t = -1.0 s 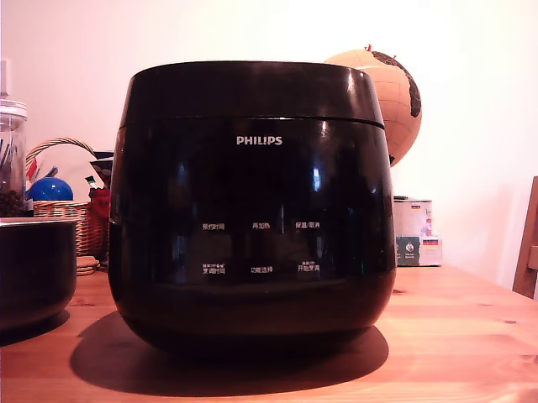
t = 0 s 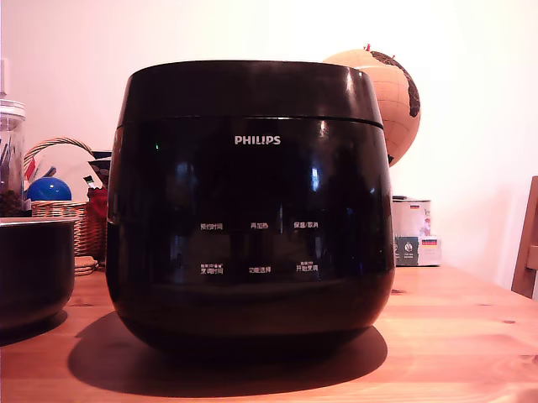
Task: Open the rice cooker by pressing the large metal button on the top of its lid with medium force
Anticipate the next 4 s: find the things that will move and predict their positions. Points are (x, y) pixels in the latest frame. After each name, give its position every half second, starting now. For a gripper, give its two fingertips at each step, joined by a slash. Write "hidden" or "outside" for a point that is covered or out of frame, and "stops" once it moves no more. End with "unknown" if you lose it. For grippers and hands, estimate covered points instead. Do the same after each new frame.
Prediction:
black rice cooker lid: (251, 92) (251, 92) (251, 92) (251, 92) (251, 92) (251, 92) (251, 83) (250, 69) (249, 55)
black robot gripper: outside outside outside (240, 36)/(243, 30) (260, 54)/(262, 50) (271, 67)/(273, 65) (249, 57)/(252, 54) (215, 38)/(218, 34) (181, 18)/(184, 14)

